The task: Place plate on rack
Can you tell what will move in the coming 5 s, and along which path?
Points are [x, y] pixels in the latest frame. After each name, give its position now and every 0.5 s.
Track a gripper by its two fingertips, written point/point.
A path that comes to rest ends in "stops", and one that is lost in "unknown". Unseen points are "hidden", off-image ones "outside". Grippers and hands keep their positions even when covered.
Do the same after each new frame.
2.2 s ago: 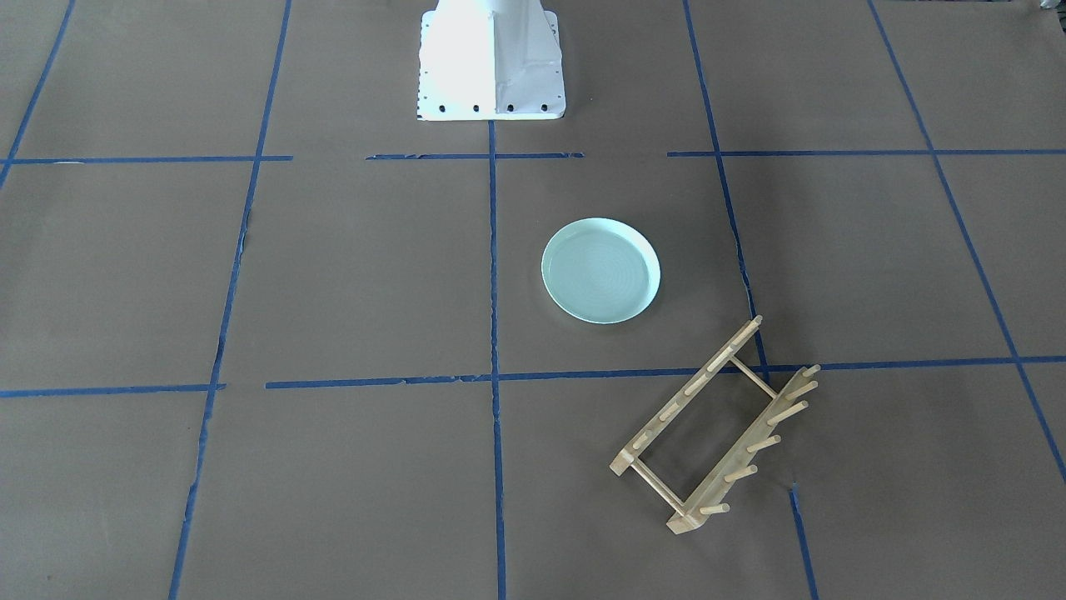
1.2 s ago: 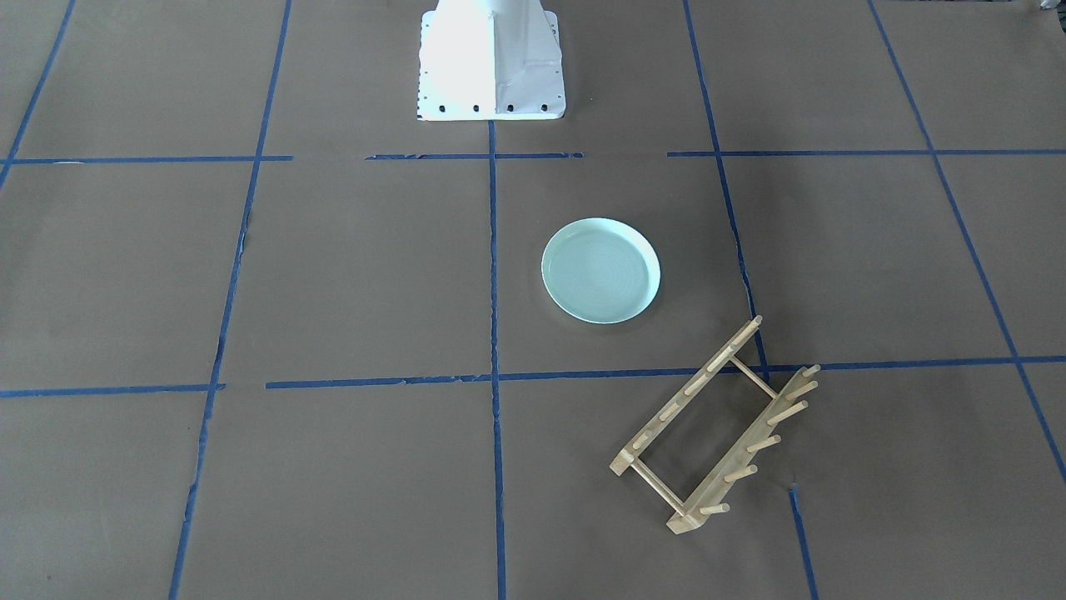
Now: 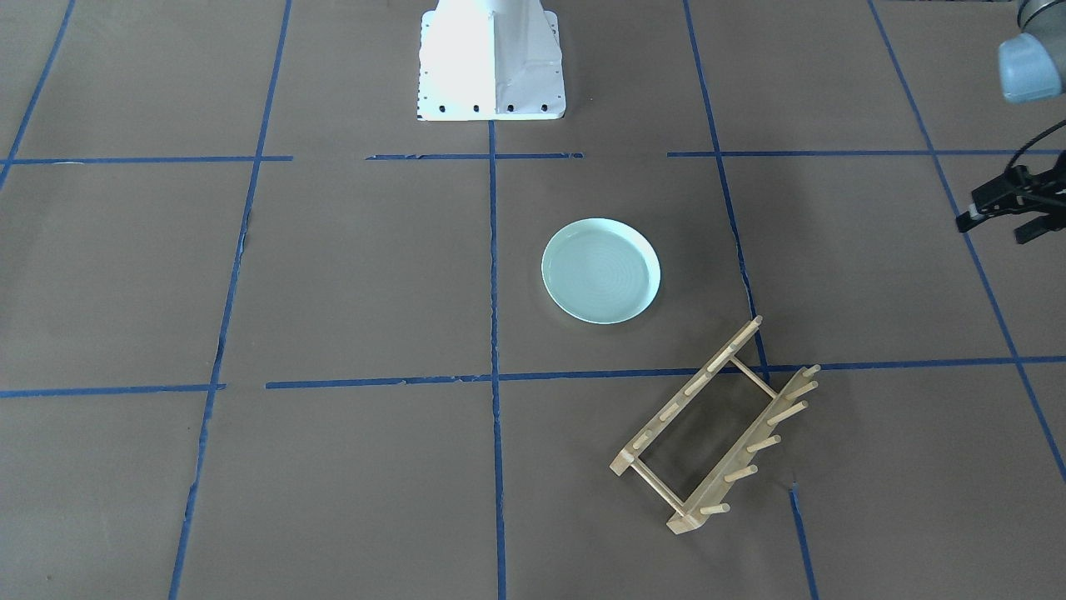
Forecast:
light blue plate: [600, 270] [600, 270] [600, 270] [600, 270] [600, 268] [600, 267] [614, 281] [638, 303] [661, 326] [693, 364] [726, 410]
robot's left gripper: [1014, 238]/[959, 227] [779, 252]/[728, 253] [614, 251]/[563, 260] [573, 266]/[523, 278] [567, 269]/[523, 278] [557, 270]/[533, 275] [541, 271]/[536, 272] [536, 282]/[534, 282] [595, 310]/[594, 311] [704, 349]/[703, 349] [719, 383]/[719, 382]

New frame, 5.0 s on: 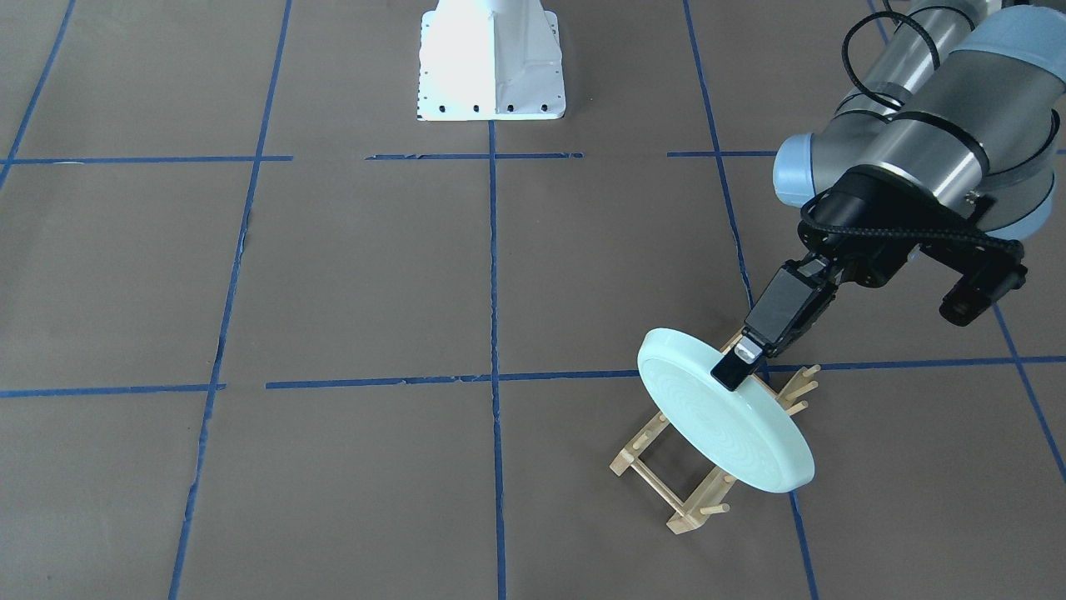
light blue plate: [726, 410] [728, 420] [730, 430] [730, 440] [724, 449] [716, 453] [707, 455] stops
robot's left gripper: [720, 382]/[720, 381] [712, 390]/[712, 390] [722, 406]/[721, 406] [724, 426]/[723, 426] [720, 436]/[720, 436] [703, 434]/[702, 434] [709, 421]/[696, 419] [811, 375]/[769, 378] [930, 340]/[859, 342] outside/[1031, 277] outside

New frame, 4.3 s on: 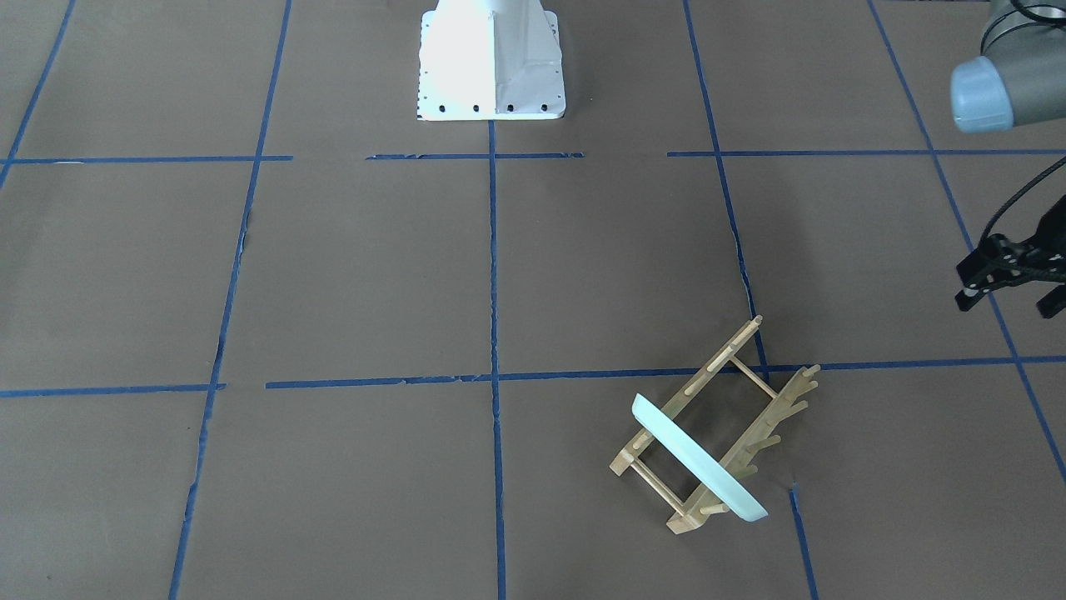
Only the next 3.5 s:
robot's left gripper: [1038, 313]/[962, 306] outside outside outside outside stops

